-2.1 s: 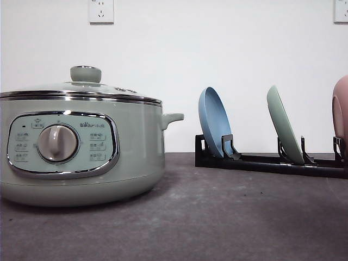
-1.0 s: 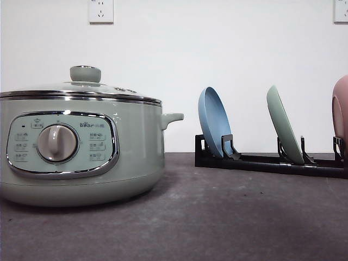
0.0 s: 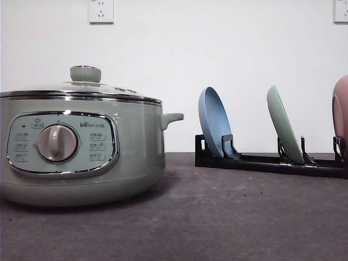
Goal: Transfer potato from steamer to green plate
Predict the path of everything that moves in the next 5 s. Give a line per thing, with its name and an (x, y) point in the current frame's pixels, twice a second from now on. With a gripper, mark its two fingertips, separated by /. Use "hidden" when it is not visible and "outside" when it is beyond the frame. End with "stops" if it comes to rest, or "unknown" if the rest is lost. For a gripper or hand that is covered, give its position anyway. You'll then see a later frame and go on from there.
green plate: (285, 125) (285, 125) (285, 125) (285, 125) (285, 125) (285, 125) (285, 125) (285, 125) (284, 124) (283, 83) (288, 28)
right gripper: outside outside outside outside (286, 4)/(311, 23) (256, 60)/(288, 72) (258, 89)/(282, 96) (266, 91)/(276, 92) (266, 91)/(271, 91) (264, 76)/(269, 76) outside

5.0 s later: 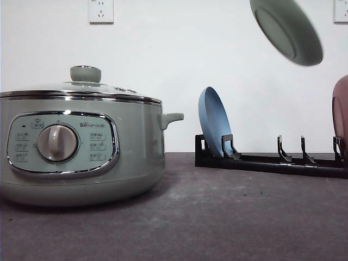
green plate: (287, 28) (301, 22) (281, 84) (279, 155) (275, 195) (270, 211) stops
right gripper: outside outside (253, 60)/(263, 53) (252, 150)/(260, 142) (239, 197)/(249, 187) (216, 198)/(234, 182) (204, 170)/(225, 154) outside outside outside outside

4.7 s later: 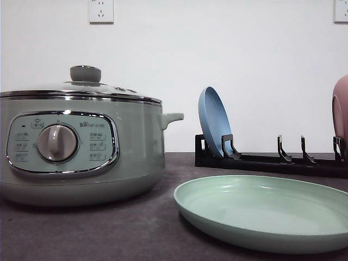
glass steamer lid: (82, 89) (82, 89) (82, 89) (82, 89) (82, 89) (81, 87) (64, 63) (29, 29) (6, 26) stops
left gripper: outside (66, 67)/(104, 60) (69, 74)/(107, 67) (73, 79)/(106, 75) (74, 79)/(102, 77) (74, 77)/(99, 75) (54, 49)/(77, 48) (27, 13)/(48, 14) outside outside outside

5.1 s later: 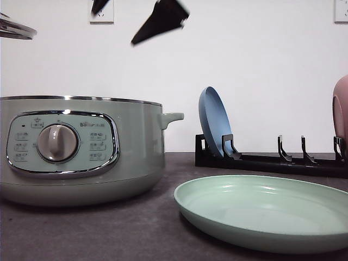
glass steamer lid: (5, 27) (5, 27) (5, 27) (5, 27) (5, 27) (6, 27) (8, 24) (12, 19) (15, 17) (16, 16) (20, 15)
brown potato: hidden hidden hidden hidden hidden hidden hidden (274, 43) (274, 111) (268, 174) (265, 194)
right gripper: (93, 15)/(132, 44) (66, 98)/(108, 106) (68, 126)/(111, 132) (75, 134)/(107, 139) (79, 135)/(105, 139) (82, 113)/(109, 117) outside (252, 38)/(300, 34) (250, 104)/(299, 101) (243, 166)/(290, 163) (234, 162)/(285, 167)

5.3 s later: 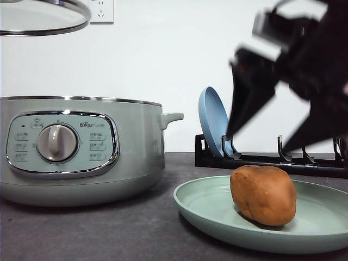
glass steamer lid: (23, 14) (40, 35) (59, 59) (78, 82) (79, 84) (80, 87) stops
left gripper: outside outside outside (70, 69)/(96, 67) (71, 72)/(98, 71) (73, 77)/(99, 75) outside outside outside outside outside
right gripper: (228, 137)/(284, 151) (237, 103)/(290, 120) (246, 67)/(297, 86) (254, 31)/(304, 52) (255, 32)/(305, 53) (256, 34)/(306, 54) (257, 35)/(307, 56) (258, 37)/(308, 58) (259, 39)/(308, 60) (258, 39)/(307, 64) (257, 37)/(304, 71)

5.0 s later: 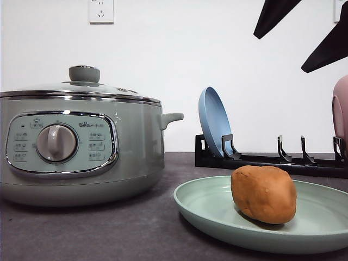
right gripper: (257, 37)/(304, 71) (281, 53)/(287, 58) (277, 50)/(283, 55) (275, 48)/(281, 53) (275, 48)/(281, 53) (275, 48)/(281, 53) (275, 48)/(281, 53) (275, 48)/(281, 53) (275, 48)/(281, 53) outside outside

